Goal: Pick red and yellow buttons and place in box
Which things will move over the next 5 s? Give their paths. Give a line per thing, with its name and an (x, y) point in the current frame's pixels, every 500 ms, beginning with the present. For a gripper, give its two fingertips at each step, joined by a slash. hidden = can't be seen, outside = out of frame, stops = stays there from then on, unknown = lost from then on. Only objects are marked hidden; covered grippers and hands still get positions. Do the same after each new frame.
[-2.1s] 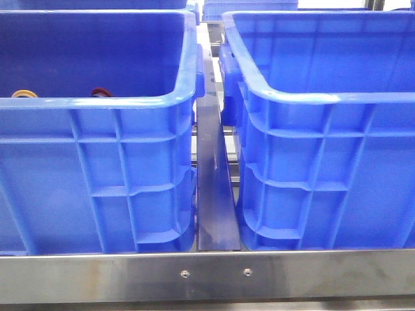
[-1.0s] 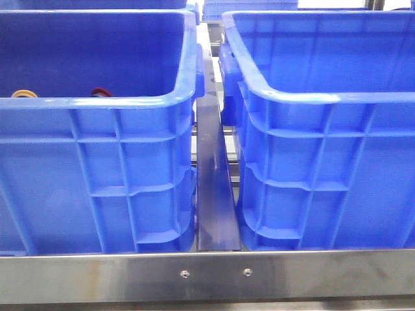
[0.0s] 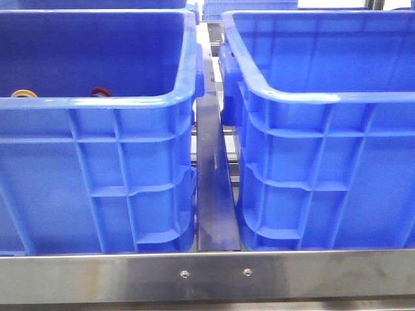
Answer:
red push button: (101, 95) (101, 95) (101, 95) (93, 70) (85, 45) (77, 19) hidden hidden hidden hidden hidden
left gripper: outside (0, 27)/(23, 32) (55, 87)/(99, 93) (59, 68)/(94, 70) (62, 48)/(89, 48) (66, 29)/(85, 26) outside outside outside outside outside

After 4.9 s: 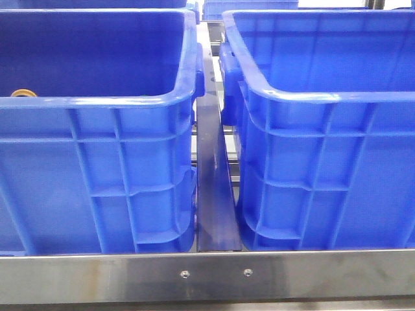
red push button: hidden hidden hidden hidden hidden hidden hidden (375, 39) (350, 67) (335, 83) hidden
right gripper: outside outside outside outside outside outside outside (368, 31)/(388, 34) (337, 65)/(361, 67) (317, 90)/(349, 91) (313, 86)/(357, 87)

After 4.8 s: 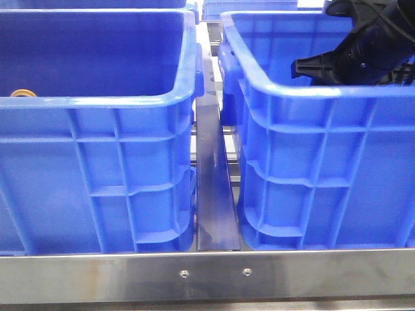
left gripper: outside outside outside outside outside outside outside (0, 86)/(33, 90) (0, 107)/(43, 109) (9, 106)/(29, 108) (4, 54)/(21, 53)
right gripper: (314, 97)/(355, 98) (311, 68)/(360, 70) outside outside outside outside outside outside outside outside outside

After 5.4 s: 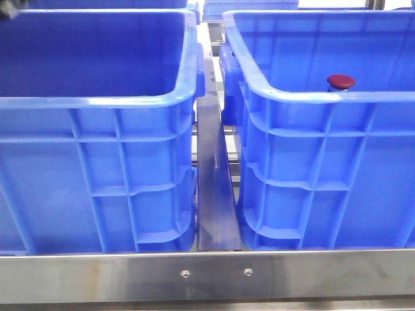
yellow push button: (6, 8) hidden hidden hidden hidden hidden hidden hidden hidden hidden (408, 48)

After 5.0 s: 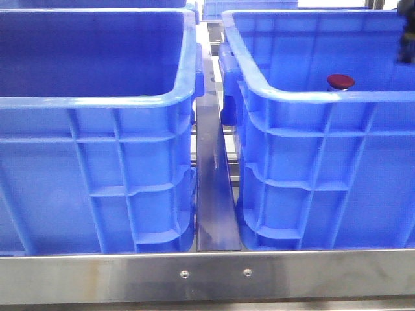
yellow push button: (408, 48) (409, 81) (409, 87) hidden (409, 87) stops
right gripper: (404, 35)/(414, 38) (394, 73)/(414, 75) (392, 86)/(414, 88) (388, 102)/(414, 104) (394, 70)/(414, 72) outside outside outside outside outside outside

